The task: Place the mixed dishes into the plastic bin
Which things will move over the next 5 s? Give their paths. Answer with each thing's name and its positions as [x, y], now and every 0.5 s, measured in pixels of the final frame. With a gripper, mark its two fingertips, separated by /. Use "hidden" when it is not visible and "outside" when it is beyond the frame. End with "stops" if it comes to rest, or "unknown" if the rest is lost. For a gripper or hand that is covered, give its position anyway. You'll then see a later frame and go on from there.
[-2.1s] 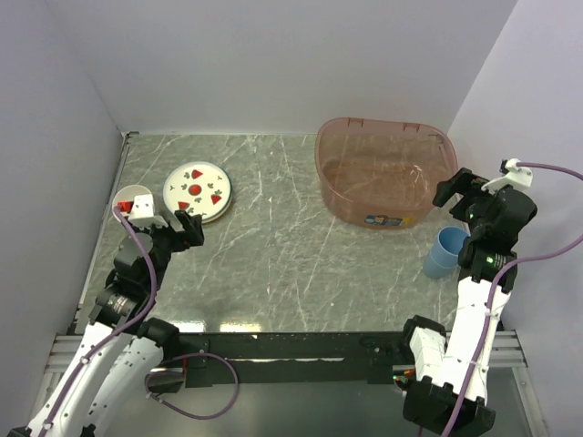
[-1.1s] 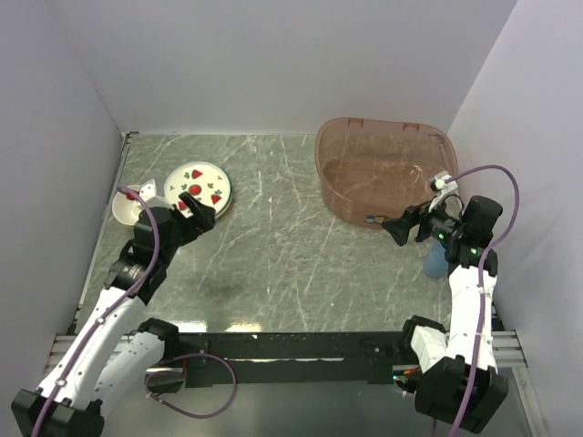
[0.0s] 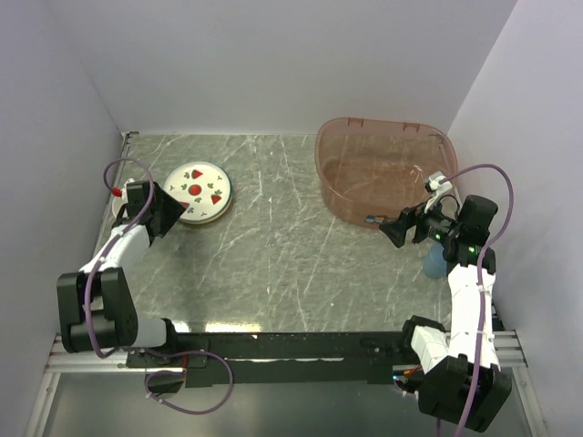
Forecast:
white plate with watermelon pattern: [198, 191] [198, 191] [198, 191] [198, 191] [198, 191] [199, 190] [198, 190] [202, 202] [203, 205] [205, 202] [207, 201]
robot's left gripper: [172, 223]/[184, 208] [173, 210]/[182, 200] [172, 212]/[182, 203] [172, 217]/[181, 208] [174, 216]/[180, 210] [175, 214]/[177, 212] [173, 206]/[173, 206] [175, 220]/[175, 220] [176, 224]/[176, 224] [177, 221]/[178, 220] [177, 220]/[179, 218]

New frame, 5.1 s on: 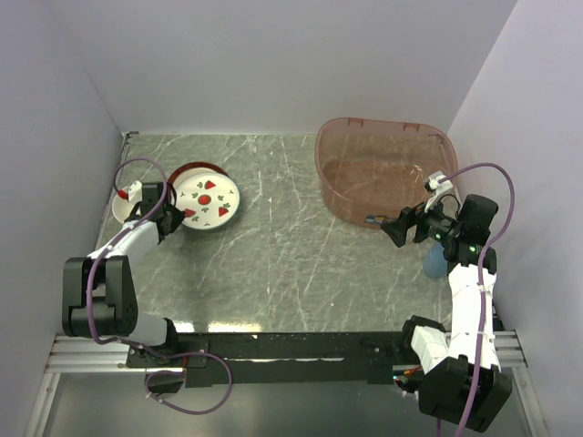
white plate with watermelon pattern: [207, 201] [207, 201] [207, 201] [206, 201] [201, 203] [199, 206] [198, 199] [208, 187] [242, 189] [284, 203] [313, 212]
robot's left gripper: [177, 220]/[180, 217] [179, 224]/[187, 214] [184, 225]/[190, 216] [184, 222]/[187, 217] [180, 220]/[182, 217] [175, 219]/[176, 216] [173, 211]/[173, 209] [178, 199]/[179, 197] [204, 193]/[204, 192] [248, 204]/[249, 203] [279, 209]/[280, 209]
robot's right gripper: [382, 224]/[405, 211] [381, 225]/[404, 211] [381, 225]/[404, 211] [381, 225]/[404, 211] [381, 225]/[404, 211] [381, 225]/[404, 211] [381, 225]/[404, 211] [381, 225]/[404, 211] [367, 212]/[386, 193] [345, 212]/[358, 199] [341, 207]/[354, 207]

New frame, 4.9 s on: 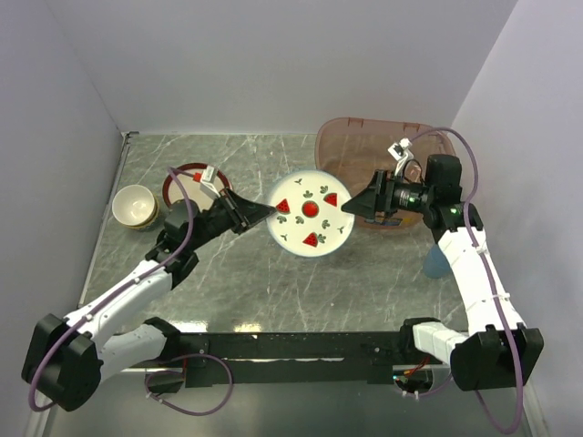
white plate with watermelon pattern: [310, 213] [323, 210] [337, 205] [354, 178] [364, 168] [371, 167] [370, 167] [357, 169] [353, 174] [354, 178] [353, 179]
robot's left gripper: [274, 209]/[274, 208] [288, 206]/[289, 205] [271, 190]/[286, 189] [202, 199]/[235, 201] [192, 214]/[225, 216] stops
robot's right gripper: [342, 206]/[355, 204] [346, 206]/[346, 206] [359, 201]/[359, 201] [374, 173]/[375, 174] [392, 154]/[393, 155] [394, 160]/[396, 161] [389, 165]/[390, 165] [372, 165]/[374, 165] [364, 168]/[370, 169] [359, 173]/[376, 174] [355, 173]/[375, 173]

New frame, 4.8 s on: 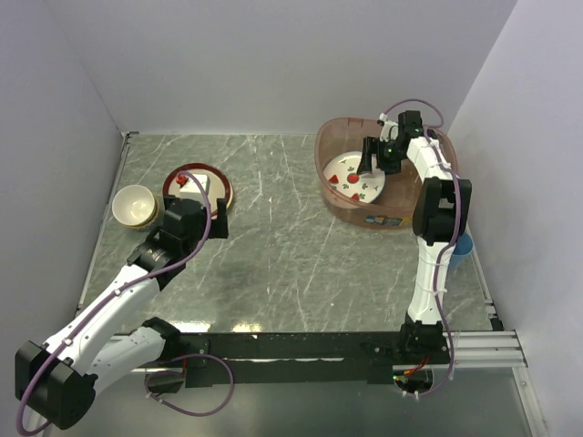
robot's left gripper: [191, 214]/[224, 217] [191, 214]/[224, 217] [191, 215]/[224, 217] [191, 214]/[224, 217] [191, 214]/[224, 217] [180, 210]/[214, 208] [189, 214]/[217, 205] [193, 225]/[218, 213] [192, 232]/[218, 218] [195, 236]/[220, 222] [197, 235]/[218, 217]
robot's right gripper: [357, 174]/[376, 175] [354, 175]/[376, 175] [355, 177]/[376, 177] [355, 179]/[377, 177] [357, 178]/[381, 175] [362, 167]/[387, 164] [372, 160]/[398, 156] [387, 186]/[409, 181] [389, 191]/[409, 186] stops

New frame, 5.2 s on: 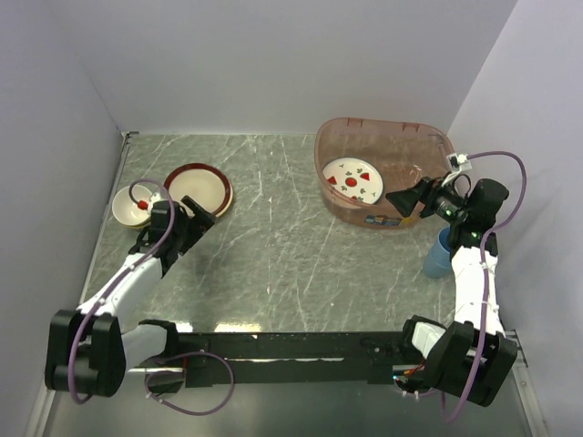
robot's left gripper: [195, 238]/[215, 217] [181, 223]/[196, 203] [166, 211]/[183, 196] [167, 212]/[184, 199] [170, 209]/[175, 205] [169, 205]/[170, 204] [172, 213]/[173, 212] [169, 211]/[169, 210] stops
robot's right gripper: [388, 193]/[407, 189] [387, 194]/[406, 189] [387, 194]/[406, 189] [387, 194]/[406, 190] [387, 194]/[406, 189] [387, 194]/[406, 189] [387, 194]/[406, 189] [376, 199]/[395, 189] [305, 226]/[313, 197] [224, 228]/[225, 197] [198, 231]/[202, 203]

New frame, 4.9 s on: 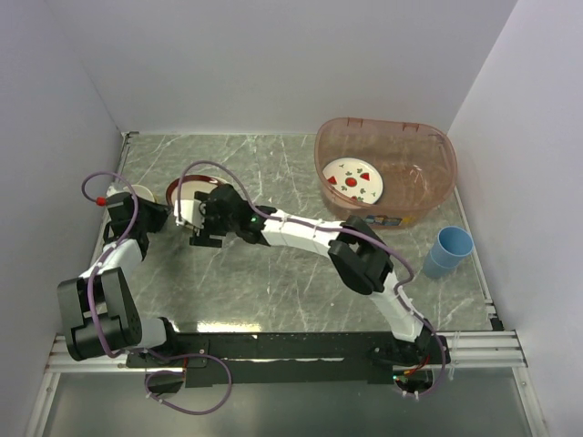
beige plate with dark red rim: [200, 198] [200, 198] [199, 197] [199, 197] [204, 199] [214, 188] [246, 168] [303, 162] [345, 160] [373, 162] [374, 160]
robot's left gripper: [171, 208]/[172, 207] [172, 207]/[172, 207] [170, 205]/[171, 204] [152, 196]/[166, 176] [133, 191]/[153, 170] [125, 205]/[148, 184] [125, 209]/[148, 188] [130, 209]/[154, 189] [135, 208]/[158, 189] stops
robot's right gripper: [202, 237]/[204, 208] [199, 227]/[203, 204] [197, 215]/[197, 213] [197, 211]/[197, 209] [203, 212]/[203, 209] [215, 205]/[215, 201] [249, 189]/[249, 185] [304, 188]/[304, 184] [364, 183]/[364, 179] [381, 183]/[381, 179] [376, 178]/[376, 174]

